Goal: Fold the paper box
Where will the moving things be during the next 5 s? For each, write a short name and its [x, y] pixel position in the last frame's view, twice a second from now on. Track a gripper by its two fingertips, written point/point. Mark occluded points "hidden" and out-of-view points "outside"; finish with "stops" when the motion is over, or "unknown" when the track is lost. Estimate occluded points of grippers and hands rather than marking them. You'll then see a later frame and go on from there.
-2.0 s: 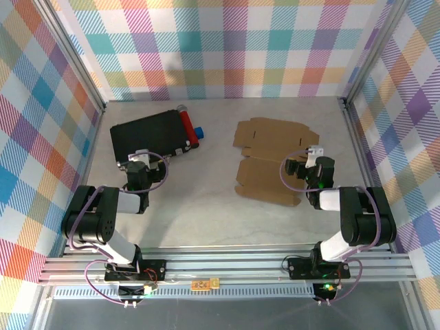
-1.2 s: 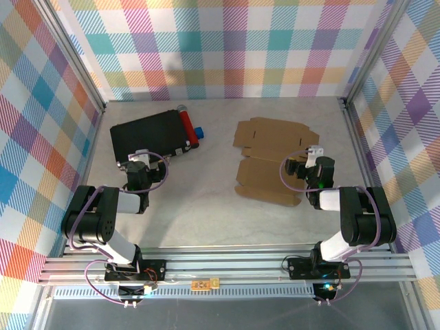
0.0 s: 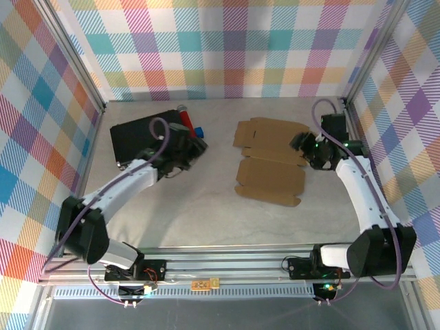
brown cardboard box: [273, 160] [273, 160] [273, 160] [273, 160] [273, 161] [274, 157] [276, 155] [270, 139] [263, 129] [268, 127] [279, 121]
robot's left gripper: [194, 157]/[203, 147] [244, 180]/[250, 173] [256, 204]/[263, 191] [258, 204]/[264, 190] [258, 202]/[263, 189] [256, 190]/[257, 187] [257, 182]/[257, 182] [252, 145]/[252, 145] [244, 127]/[244, 127] [244, 127]/[244, 127] [239, 129]/[239, 128]
robot's right gripper: [294, 144]/[306, 156] [294, 171]/[304, 184] [286, 164]/[291, 173] [288, 148]/[294, 156] [287, 153]/[292, 160] [289, 153]/[293, 160] [288, 154]/[292, 161] [299, 118]/[308, 135] [298, 152]/[298, 176] [300, 136]/[293, 156] [301, 127]/[301, 128]

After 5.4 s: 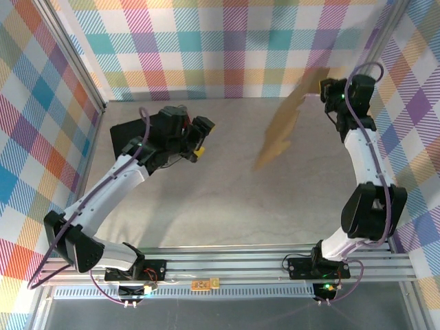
brown cardboard box: [289, 117] [267, 133] [249, 150] [244, 161] [246, 162] [246, 163] [248, 165] [251, 168] [250, 172] [245, 174] [243, 178]
robot's left gripper: [203, 147]/[212, 128] [191, 114]/[204, 99] [177, 130]/[195, 119] [185, 154]/[201, 143] [195, 154]/[207, 146] [199, 157]/[206, 152] [205, 155]/[205, 155] [208, 138]/[208, 138] [214, 139]/[214, 139] stops
robot's right gripper: [320, 83]/[320, 83] [260, 74]/[260, 74] [224, 150]/[225, 149] [223, 165]/[224, 165] [223, 166]/[224, 165] [223, 167]/[223, 167] [223, 170]/[223, 169] [232, 148]/[249, 141] [243, 114]/[251, 130] [225, 129]/[229, 139] [229, 133]/[231, 138]

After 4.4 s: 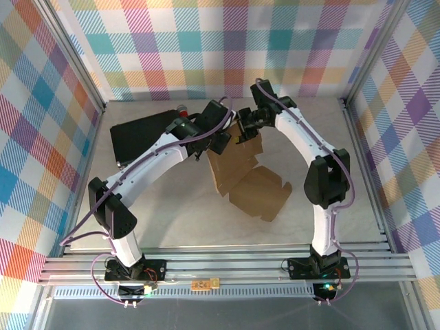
brown cardboard box: [245, 173] [243, 178] [243, 175] [243, 175] [243, 174] [243, 172] [241, 170] [241, 171] [244, 169] [247, 165] [251, 161]
robot's left gripper: [217, 137]/[217, 137] [217, 138]/[217, 138] [218, 137]/[218, 137] [198, 122]/[209, 112] [215, 138]/[223, 124] [220, 140]/[227, 127] [226, 135]/[228, 129] [220, 134]/[230, 118] [194, 180]/[208, 176] [208, 175]/[225, 176] [213, 170]/[228, 171]
robot's right gripper: [227, 125]/[232, 139] [228, 133]/[230, 139] [231, 135]/[231, 136] [238, 131]/[238, 132] [239, 131]/[239, 131] [241, 130]/[241, 131] [244, 126]/[244, 127] [247, 128]/[247, 128] [255, 122]/[255, 123] [256, 129]/[256, 130] [261, 123]/[262, 124]

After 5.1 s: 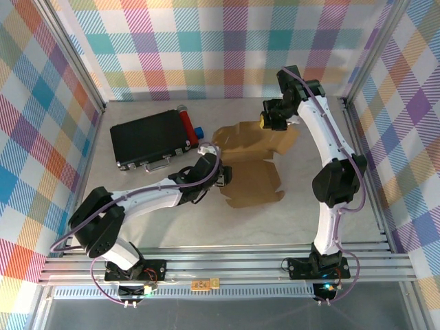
brown cardboard box: [252, 161] [256, 156] [255, 154] [256, 157] [257, 160] [258, 161] [261, 160] [263, 166] [261, 170] [258, 171] [256, 173]
robot's left gripper: [212, 168]/[227, 169] [211, 159]/[223, 163] [219, 148]/[229, 152] [224, 150]/[230, 152] [216, 147]/[224, 150] [220, 152]/[229, 156] [224, 153]/[226, 154] [223, 155]/[231, 157] [216, 149]/[234, 156] [195, 168]/[205, 168] [207, 169]/[219, 172]
robot's right gripper: [263, 124]/[263, 125] [276, 115]/[276, 116] [280, 114]/[280, 115] [280, 119]/[280, 120] [279, 125]/[279, 125] [279, 124]/[279, 125] [280, 124]/[280, 124] [279, 126]/[279, 127] [272, 128]/[272, 128] [249, 141]/[249, 142] [247, 133]/[247, 134]

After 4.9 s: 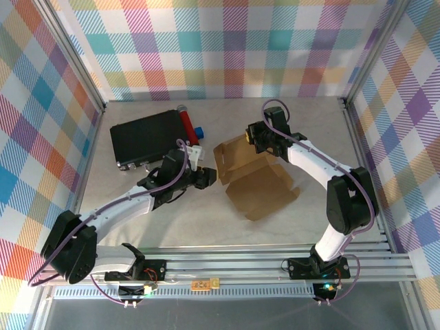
brown cardboard box: [256, 173] [256, 173] [255, 171] [253, 168] [247, 160] [246, 158] [247, 158] [247, 158] [248, 161] stops
robot's left gripper: [206, 169]/[216, 172] [211, 161]/[224, 165] [215, 161]/[215, 161] [200, 158]/[217, 158] [182, 170]/[190, 170] [196, 175]/[203, 178] [204, 172]/[212, 176] [211, 170]/[219, 176] [212, 173]/[221, 179] [215, 175]/[223, 181] [216, 174]/[225, 179]
robot's right gripper: [247, 133]/[247, 134] [247, 134]/[247, 135] [247, 138]/[248, 139] [244, 134]/[244, 134] [234, 131]/[234, 132] [232, 135]/[232, 136] [231, 137]/[231, 137] [229, 135]/[229, 135] [230, 139]/[230, 139] [232, 143]/[232, 143] [232, 143]/[232, 143]

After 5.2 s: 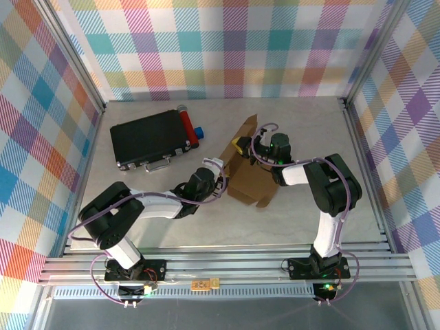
brown cardboard box: [249, 162] [247, 161] [247, 161] [243, 161] [234, 163] [239, 165] [242, 171] stops
robot's left gripper: [216, 171]/[225, 175] [214, 165]/[224, 167] [214, 160]/[214, 160] [209, 156]/[209, 156] [195, 148]/[196, 148] [203, 145]/[204, 145] [207, 150]/[207, 150] stops
robot's right gripper: [233, 142]/[233, 143] [233, 139]/[233, 139] [234, 135]/[234, 136] [234, 133]/[235, 143] [270, 109]/[279, 127] [280, 124]/[291, 138] [272, 117]/[281, 128] [265, 125]/[272, 135] [262, 126]/[266, 134] [262, 130]/[262, 131] [274, 139]/[279, 150]

